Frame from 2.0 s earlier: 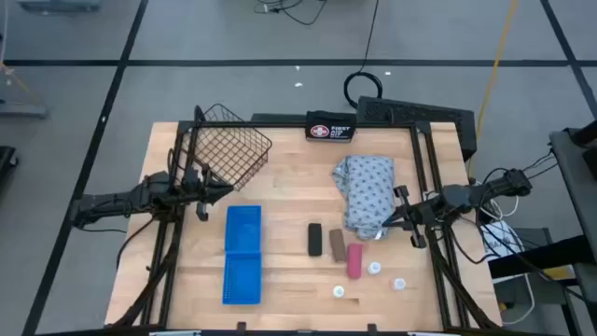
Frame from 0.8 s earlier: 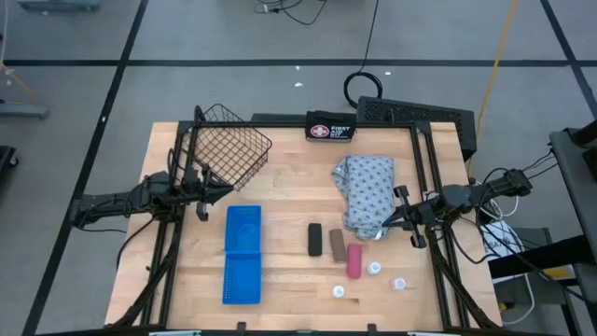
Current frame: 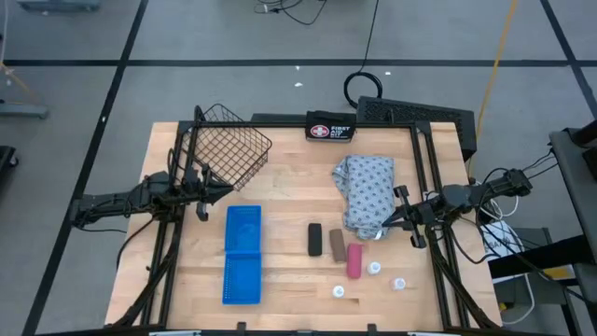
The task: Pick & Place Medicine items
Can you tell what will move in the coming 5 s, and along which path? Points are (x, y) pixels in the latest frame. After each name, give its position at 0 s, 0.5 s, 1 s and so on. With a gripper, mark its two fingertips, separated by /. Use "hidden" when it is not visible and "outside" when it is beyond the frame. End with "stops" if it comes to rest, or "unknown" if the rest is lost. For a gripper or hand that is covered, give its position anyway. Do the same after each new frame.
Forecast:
robot's right gripper: (382, 226)/(382, 226) (382, 226)/(382, 226) (382, 226)/(382, 226) (382, 226)/(382, 226) (386, 221)/(386, 221) (387, 219)/(387, 219) (374, 191)/(375, 184) (369, 166)/(378, 151) (368, 160)/(377, 149) (368, 169)/(373, 161) (378, 183)/(381, 173)

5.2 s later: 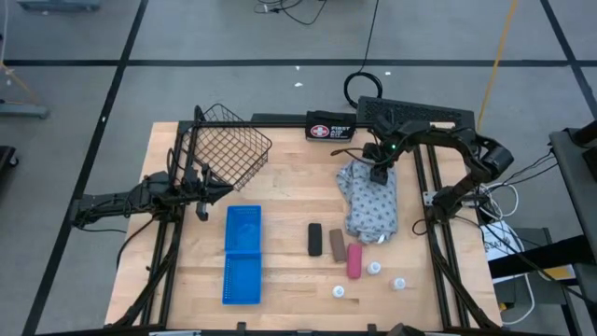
blue patterned hospital gown: (370, 199) (369, 195) (365, 179) (356, 164) (346, 170) (341, 183) (339, 188) (332, 187) (324, 187) (318, 190) (312, 192)
robot's left gripper: (233, 187)/(233, 189) (233, 187)/(233, 189) (233, 187)/(233, 189) (233, 187)/(233, 189) (233, 187)/(233, 189) (232, 182)/(232, 184) (228, 175)/(228, 177) (229, 170)/(228, 174) (242, 162)/(241, 177) (290, 179)/(286, 200) (305, 185)/(301, 206)
robot's right gripper: (380, 184)/(383, 174) (381, 179)/(381, 178) (373, 149)/(373, 148) (374, 134)/(374, 133) (366, 145)/(366, 145) (360, 161)/(360, 161) (356, 162)/(356, 161) (350, 161)/(350, 160) (337, 167)/(337, 166) (329, 177)/(329, 177) (329, 168)/(329, 167)

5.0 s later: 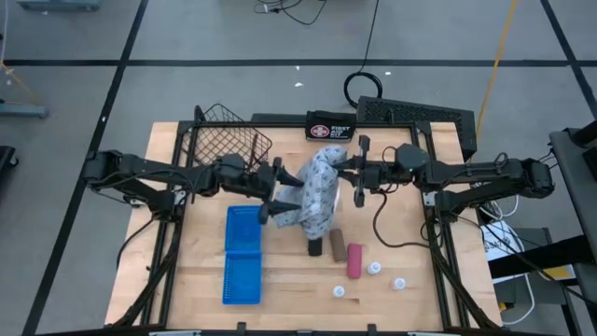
blue patterned hospital gown: (312, 192) (311, 173) (308, 158) (311, 152) (318, 143) (323, 140) (322, 144) (279, 135) (229, 131) (216, 138) (217, 144)
robot's left gripper: (305, 185)/(301, 206) (306, 171)/(306, 193) (302, 158)/(307, 178) (305, 152)/(312, 171) (322, 144)/(333, 161) (317, 138)/(327, 150) (323, 145)/(327, 150) (282, 133)/(284, 134) (224, 135)/(225, 136) (218, 139)/(219, 140) (219, 140)/(220, 141)
robot's right gripper: (329, 168)/(329, 167) (324, 155)/(324, 154) (325, 142)/(325, 141) (326, 138)/(327, 138) (327, 136)/(328, 135) (326, 141)/(326, 140) (324, 143)/(325, 143) (332, 145)/(337, 138) stops

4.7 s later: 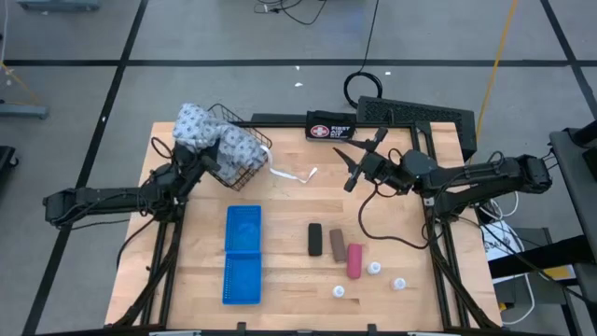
blue patterned hospital gown: (217, 142) (216, 145) (219, 147) (221, 149) (223, 150) (223, 150) (224, 153) (223, 153) (221, 148) stops
black wire basket: (226, 148) (219, 149) (219, 153) (219, 156) (219, 159) (219, 159) (219, 159) (221, 157) (221, 152) stops
robot's left gripper: (218, 138)/(219, 139) (218, 142)/(220, 141) (216, 138)/(220, 138) (216, 132)/(219, 133) (225, 128)/(229, 132) (235, 130)/(245, 133) (236, 145)/(246, 145) (234, 146)/(244, 147) (227, 129)/(237, 129) (233, 129)/(242, 129) (229, 118)/(238, 120)

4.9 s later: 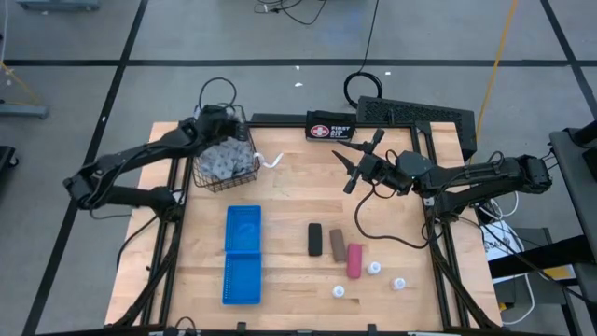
robot's left gripper: (231, 121)/(240, 122) (226, 117)/(236, 119) (221, 111)/(231, 113) (223, 123)/(237, 125) (221, 133)/(228, 140) (208, 148)/(210, 161) stops
robot's right gripper: (333, 149)/(337, 141) (333, 149)/(337, 142) (333, 149)/(337, 142) (333, 149)/(337, 142) (335, 159)/(338, 151) (350, 204)/(351, 195) (363, 262)/(359, 244) (397, 287)/(394, 272) (418, 283)/(418, 267) (404, 289)/(404, 273) (394, 290)/(392, 275)

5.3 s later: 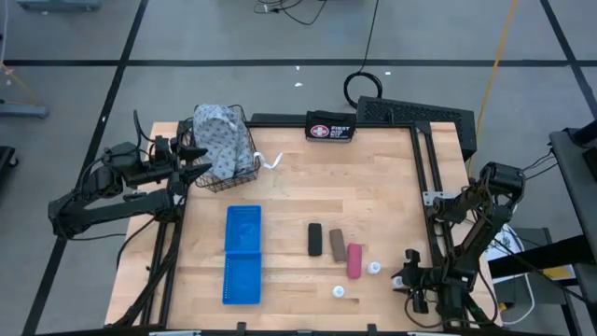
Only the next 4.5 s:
small white pill bottle: (397, 283) (388, 270) (368, 245) (340, 218) (332, 214) (332, 213) (331, 212) (322, 211) (287, 213) (253, 214)
robot's left gripper: (211, 150)/(214, 164) (203, 132)/(207, 147) (201, 126)/(204, 138) (273, 156)/(275, 172) (317, 190)/(316, 210) (337, 202)/(336, 222) (336, 204)/(335, 220) (331, 198)/(331, 207) (278, 193)/(280, 201) (244, 210)/(247, 217)
robot's right gripper: (393, 289)/(392, 279) (391, 293)/(390, 284) (354, 242)/(355, 234) (332, 218)/(333, 210) (324, 217)/(325, 209) stops

